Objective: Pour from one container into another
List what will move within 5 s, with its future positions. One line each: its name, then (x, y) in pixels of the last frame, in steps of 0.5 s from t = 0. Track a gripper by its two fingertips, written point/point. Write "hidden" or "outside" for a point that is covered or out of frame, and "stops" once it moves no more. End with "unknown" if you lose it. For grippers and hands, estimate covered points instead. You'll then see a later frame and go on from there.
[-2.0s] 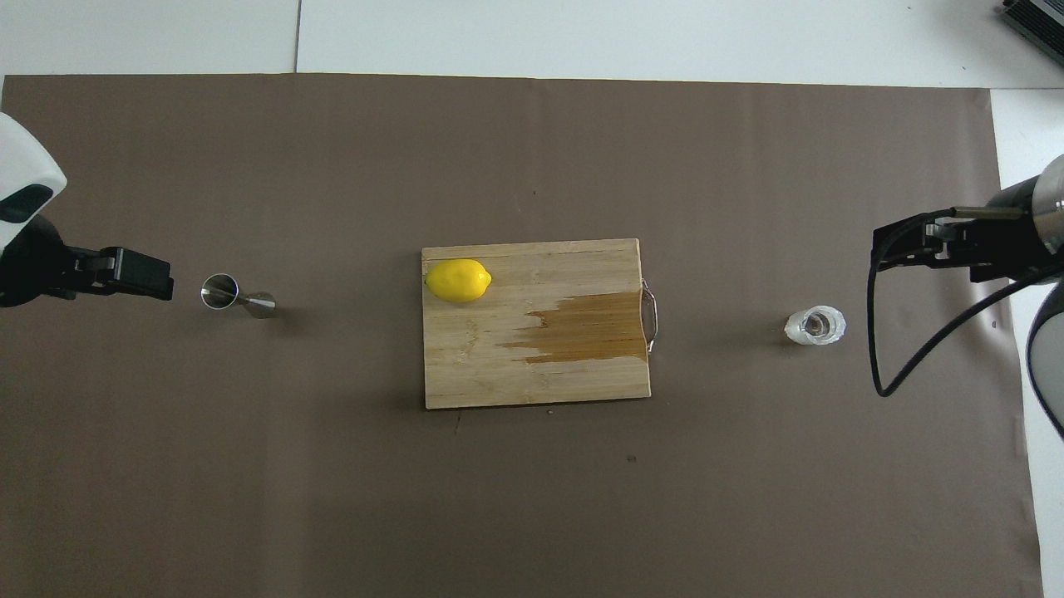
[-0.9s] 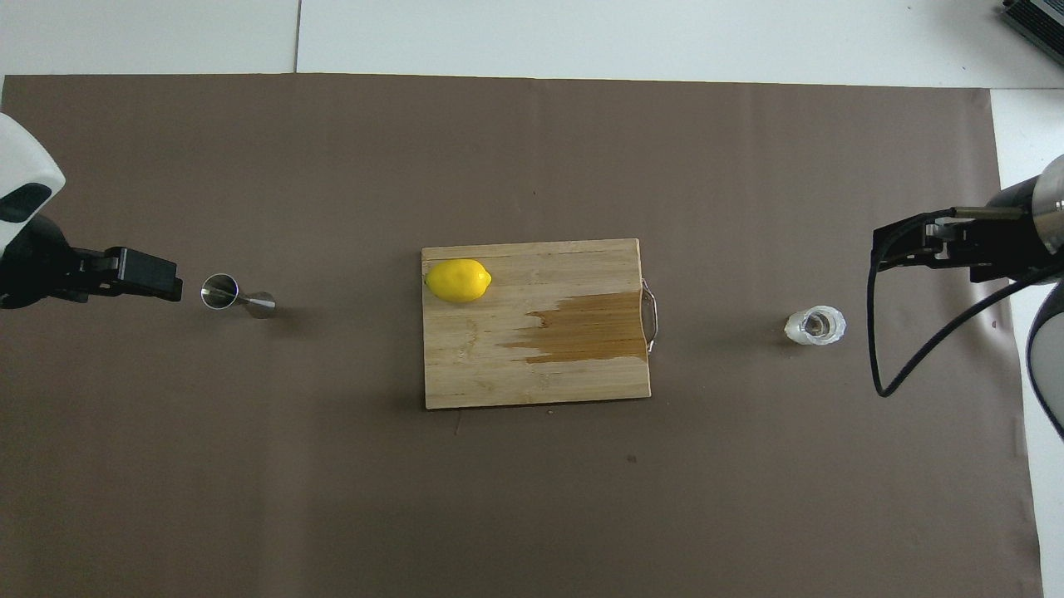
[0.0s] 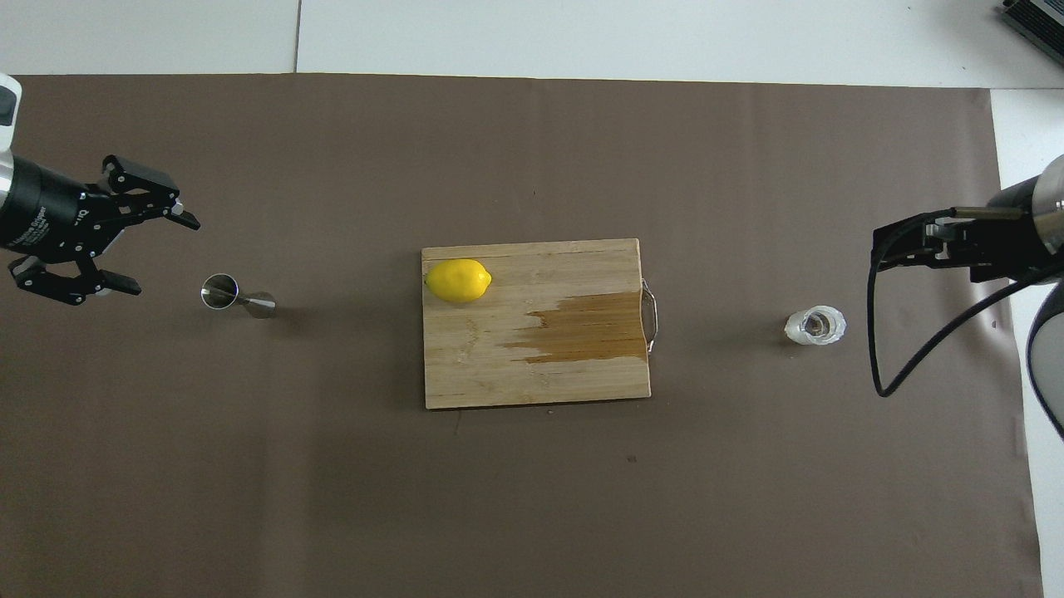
steel jigger: (236, 297) (236, 297) (236, 297) (236, 297) (236, 297) (236, 297) (236, 297) (236, 297) (238, 296) (250, 252) (354, 223)
robot's left gripper: (189, 223)/(133, 283) (179, 204)/(177, 282) (175, 238)/(205, 297) (181, 271)/(220, 316) (199, 268)/(242, 311) (200, 272)/(243, 315) (199, 273)/(243, 315) (208, 275)/(245, 311) (218, 279)/(242, 302) (225, 232)/(247, 258) (326, 193)/(349, 224)

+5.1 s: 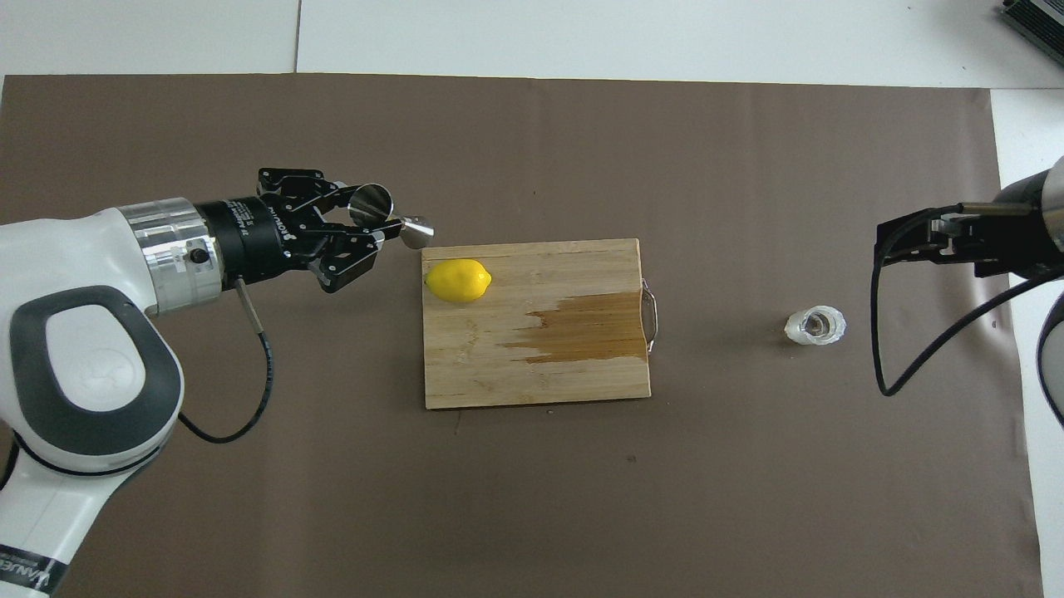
steel jigger: (386, 216) (526, 256) (603, 308) (614, 313) stops
robot's left gripper: (367, 191)/(390, 222) (546, 250)/(575, 277) (597, 291)/(623, 316) (605, 297)/(630, 322) (592, 281)/(639, 329) (560, 226)/(609, 280) (490, 166)/(515, 238) (423, 137)/(413, 210) (363, 198)/(306, 233) (287, 243)/(213, 245) (194, 266)/(109, 268)
robot's right gripper: (976, 264)/(881, 255) (979, 264)/(884, 254) (977, 265)/(882, 255) (979, 265)/(884, 255) (980, 265)/(885, 255) (980, 269)/(886, 266) (954, 283)/(879, 320) (929, 298)/(895, 364) (889, 300)/(885, 369) (848, 289)/(863, 351) (829, 299)/(845, 357)

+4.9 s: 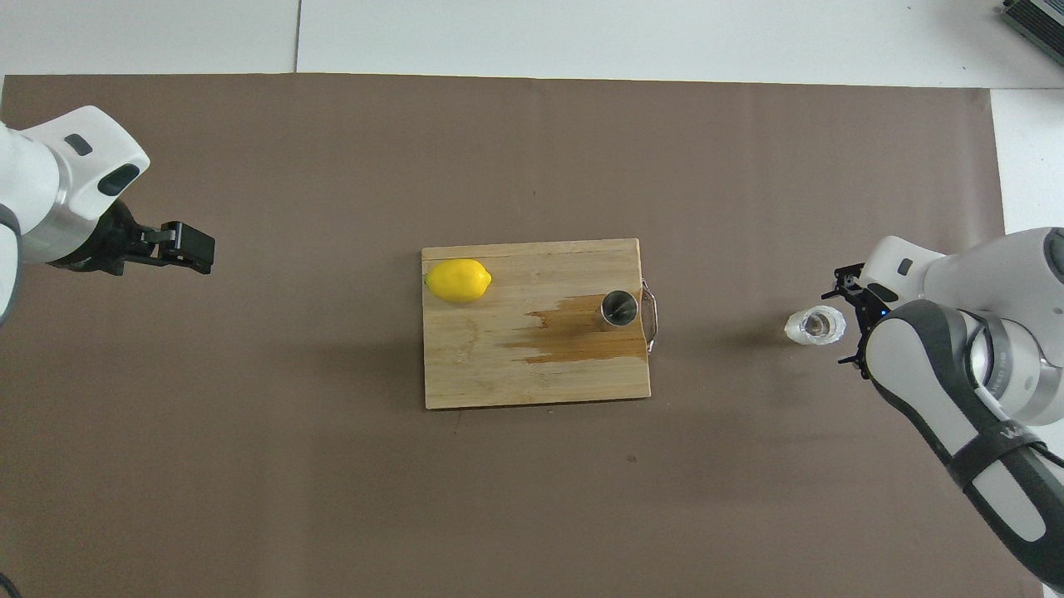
small clear glass: (815, 326) (815, 326) (813, 333) (815, 324) (796, 311) (748, 305) (702, 302) (677, 301) hidden hidden hidden
robot's left gripper: (203, 262)/(121, 265) (165, 267)/(71, 268) (178, 269)/(86, 272) (158, 272)/(65, 273) (158, 277)/(65, 276) (158, 278)/(65, 277) (158, 278)/(65, 277) (167, 293)/(74, 291) (166, 301)/(74, 298) (162, 283)/(69, 280) (167, 282)/(74, 279)
robot's right gripper: (831, 297)/(846, 356) (814, 302)/(828, 359) (807, 319)/(815, 351) (807, 312)/(811, 342) (795, 294)/(795, 328) (750, 290)/(746, 324) (716, 292)/(709, 327) (692, 285)/(687, 322) (678, 280)/(673, 317) (683, 282)/(682, 318) (674, 285)/(676, 321)

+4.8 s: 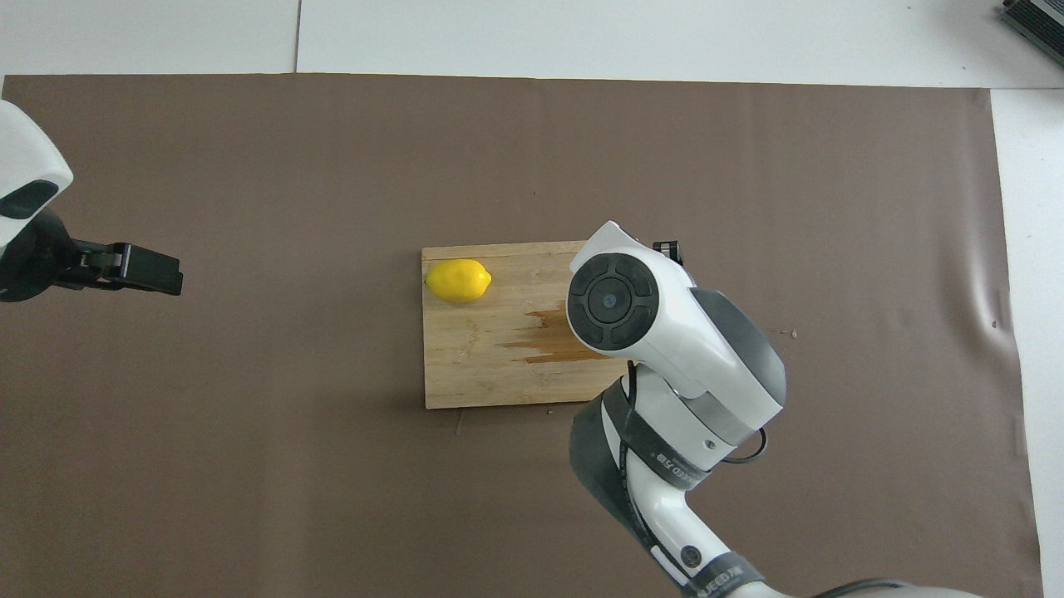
small clear glass: hidden (678, 297) (677, 299) (674, 300) (669, 301) (670, 299) (673, 297) (670, 302) (679, 302) (692, 302) (716, 299)
robot's right gripper: (680, 284)/(681, 320) (676, 278)/(680, 314) (675, 279)/(680, 315) (676, 279)/(682, 315) (664, 283)/(672, 318) (667, 278)/(675, 313) (670, 275)/(677, 310) (669, 280)/(674, 315) (677, 283)/(678, 319) (696, 285)/(696, 321) (732, 287)/(732, 321)

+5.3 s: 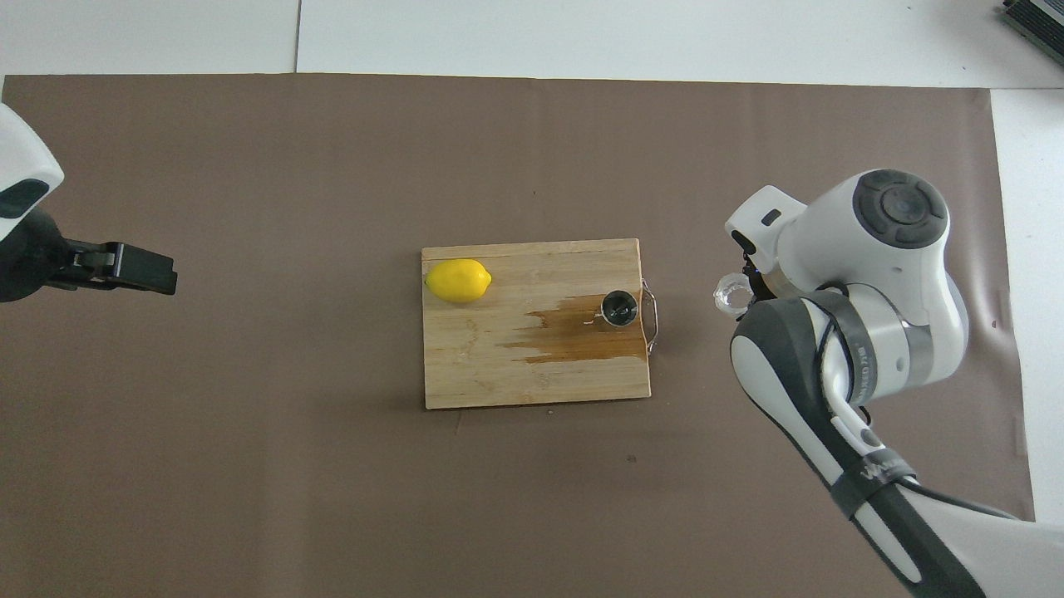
small clear glass: (737, 296) (769, 310) (791, 324) (798, 325) stops
robot's right gripper: (743, 283)/(744, 316) (772, 297)/(775, 329) (789, 308)/(794, 339) (796, 312)/(801, 342) (795, 315)/(799, 347) (801, 298)/(809, 355) (831, 260)/(837, 324) (840, 218)/(824, 289) (822, 200)/(769, 257) (897, 194)/(814, 212) (1008, 234)/(911, 227)

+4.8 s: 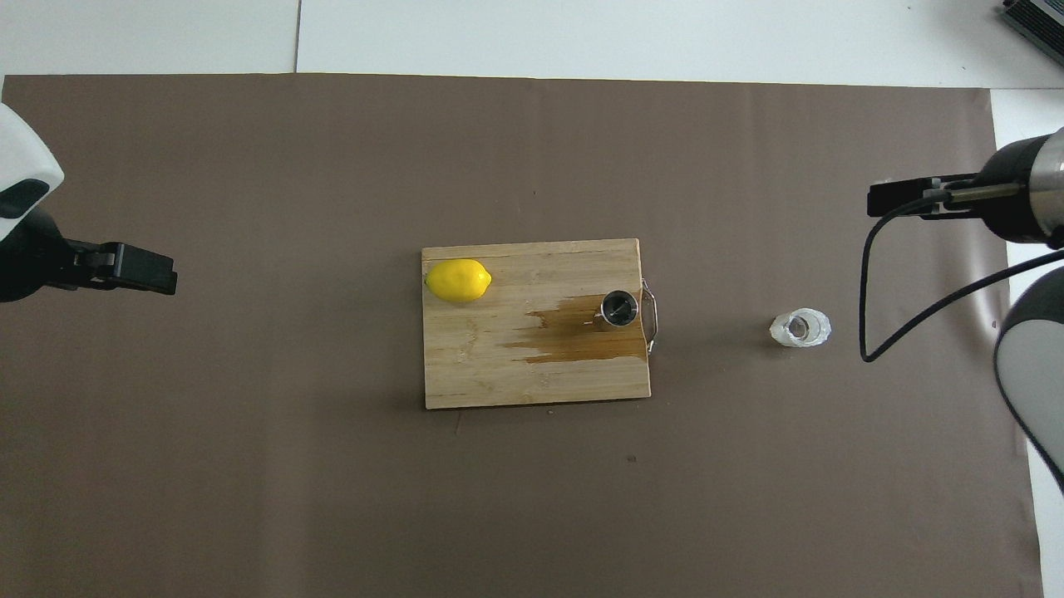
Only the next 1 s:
robot's right gripper: (973, 201)/(879, 203) (1009, 257)/(913, 246) (999, 265)/(903, 255)

